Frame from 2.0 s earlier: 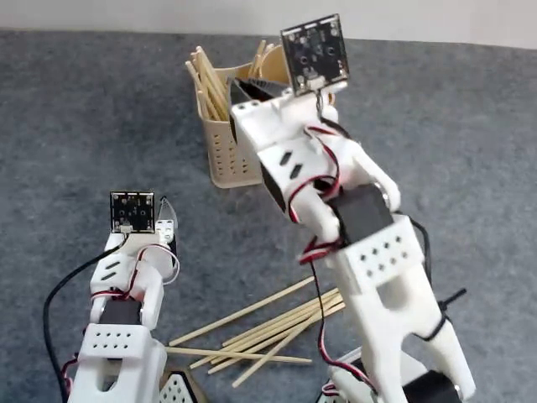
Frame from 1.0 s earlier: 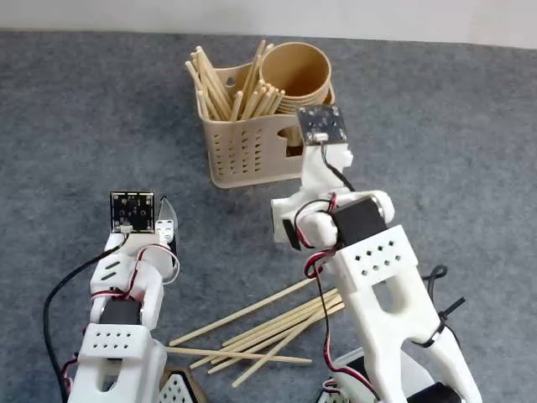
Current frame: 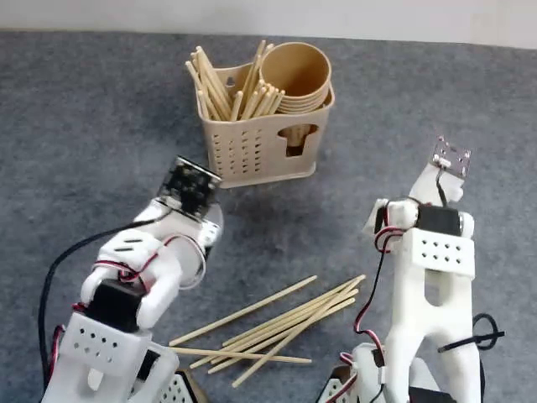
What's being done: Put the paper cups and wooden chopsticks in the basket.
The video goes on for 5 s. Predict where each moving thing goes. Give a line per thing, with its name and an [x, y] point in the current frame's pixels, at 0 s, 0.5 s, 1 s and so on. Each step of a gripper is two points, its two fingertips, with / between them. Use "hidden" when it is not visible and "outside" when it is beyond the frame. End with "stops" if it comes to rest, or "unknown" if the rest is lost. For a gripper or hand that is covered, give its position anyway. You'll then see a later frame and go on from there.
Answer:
wooden chopstick: [243, 311] [243, 311] [244, 312] [245, 313] [245, 313] [244, 312] [245, 310] [239, 291] [224, 243] [205, 185] [203, 121]
wooden chopstick: [296, 332] [296, 332] [296, 332] [296, 332] [296, 332] [296, 332] [296, 332] [298, 336] [305, 344] [316, 353] [318, 354]
left gripper: [201, 200]/[217, 204] [242, 254]/[257, 268] [257, 275]/[270, 290] [265, 287]/[276, 302] [269, 285]/[280, 300] [276, 289]/[284, 301] [280, 290]/[285, 298] [277, 265]/[280, 270] [254, 202]/[259, 205] [221, 125]/[229, 127] [193, 63]/[202, 64]
right gripper: [388, 237]/[405, 240] [399, 242]/[415, 248] [406, 250]/[421, 257] [412, 259]/[425, 267] stops

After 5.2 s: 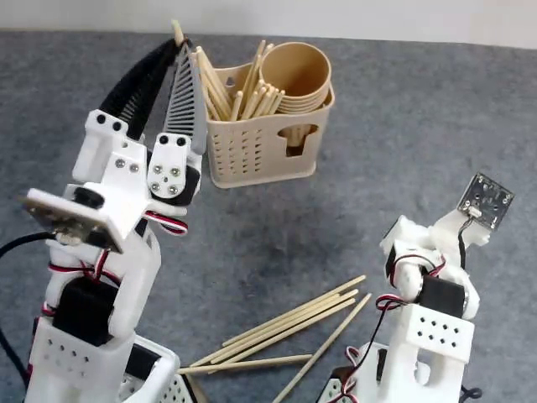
wooden chopstick: [202, 95] [216, 55] [218, 81] [219, 102] [217, 106] [216, 110] stops
wooden chopstick: [294, 311] [294, 311] [294, 311] [294, 311] [294, 311] [294, 311] [294, 311] [294, 311] [294, 311] [293, 307] [292, 297]
wooden chopstick: [265, 331] [265, 331] [265, 331] [265, 331] [265, 331] [265, 331] [265, 331] [265, 331] [265, 331] [265, 327] [265, 318]
wooden chopstick: [284, 327] [284, 327] [284, 327] [284, 327] [284, 327] [284, 327] [284, 327] [284, 327] [285, 326] [286, 321] [287, 309]
left gripper: [178, 39]/[187, 40] [206, 4]/[216, 7] [196, 19]/[217, 22] [186, 34]/[217, 37] [214, 111]/[245, 117] [240, 215]/[261, 230] [259, 287]/[274, 307] [268, 305]/[282, 326] [274, 313]/[285, 332] [276, 311]/[284, 328] [276, 304]/[282, 315]

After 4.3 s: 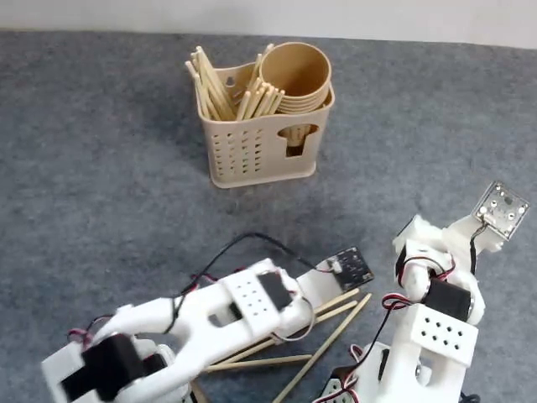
wooden chopstick: [294, 311] [293, 301] [292, 291] [271, 266] [250, 240] [229, 215] [213, 173] [197, 131] [189, 83] [216, 10] [221, 22]
wooden chopstick: [265, 331] [265, 322] [265, 312] [249, 287] [234, 263] [218, 238] [208, 194] [198, 149] [194, 100] [218, 29] [222, 42]
wooden chopstick: [285, 326] [287, 314] [288, 302] stops
left gripper: [276, 314]/[285, 332] [276, 307]/[283, 320] [276, 300]/[281, 308] [260, 269]/[266, 275] [244, 238]/[251, 243] [227, 207]/[236, 210] [210, 166]/[218, 168] [192, 125]/[201, 126] [183, 76]/[193, 77] [211, 0]/[221, 0] [216, 10]/[226, 11]

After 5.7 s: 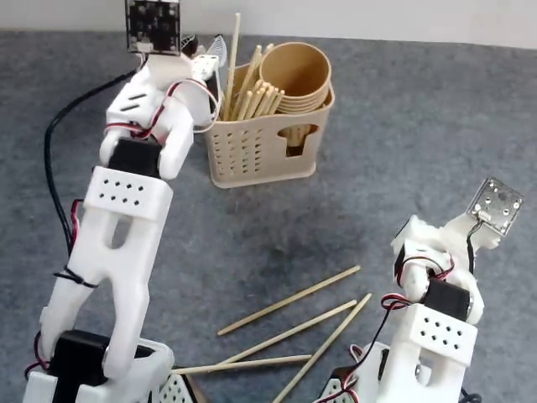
left gripper: [195, 34]/[221, 34] [191, 55]/[216, 58] [201, 109]/[228, 114] [244, 201]/[264, 211] [255, 235]/[272, 248] [267, 269]/[280, 284] [275, 291]/[285, 306] [278, 296]/[285, 306] [281, 294]/[287, 303] [285, 290]/[290, 298] [289, 287]/[293, 293]

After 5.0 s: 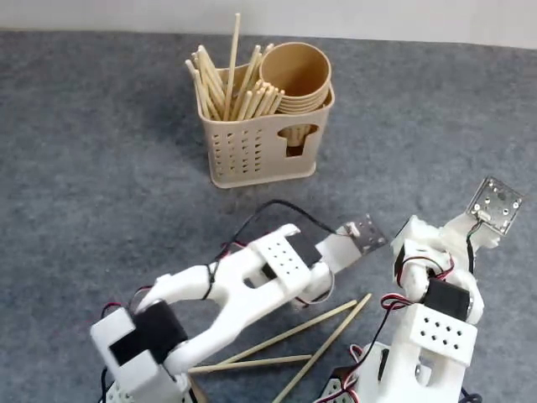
wooden chopstick: [231, 81] [231, 81] [231, 81] [231, 81] [231, 81] [231, 81] [231, 81] [231, 81] [232, 113] stops
wooden chopstick: [238, 99] [238, 99] [238, 99] [238, 99] [238, 99] [238, 99] [238, 99] [238, 99] [242, 113] stops
wooden chopstick: [289, 290] [287, 272] [272, 245] [252, 193] [209, 143] [183, 95] [203, 50] [221, 55] [221, 101] stops
left gripper: [289, 287]/[293, 293] [286, 268]/[290, 273] [272, 240]/[277, 244] [252, 176]/[259, 179] [203, 129]/[212, 132] [174, 84]/[183, 87] [196, 35]/[206, 36] [215, 44]/[224, 44] [217, 54]/[242, 55] [256, 154]/[278, 160] [290, 241]/[307, 255]

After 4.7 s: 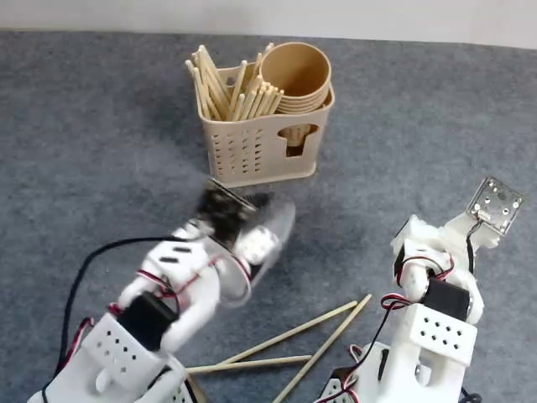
wooden chopstick: [283, 337] [283, 337] [283, 337] [283, 337] [283, 337] [283, 337] [283, 335] [276, 313] [267, 278] [250, 239] [236, 207]
left gripper: [272, 194]/[293, 202] [302, 273]/[316, 290] [310, 290]/[322, 308] [304, 308]/[314, 326] [299, 318]/[308, 335] [299, 320]/[306, 337] [299, 323]/[304, 333] [291, 301]/[294, 307] [279, 263]/[283, 267] [259, 218]/[265, 222] [246, 177]/[253, 180]
right gripper: [417, 264]/[430, 272] [417, 264]/[430, 272] [417, 264]/[430, 272] [424, 265]/[437, 275] [449, 273]/[460, 285] [456, 275]/[466, 288] [456, 275]/[467, 288] [456, 275]/[467, 288] [452, 273]/[463, 285] [429, 263]/[441, 273] [409, 258]/[423, 266]

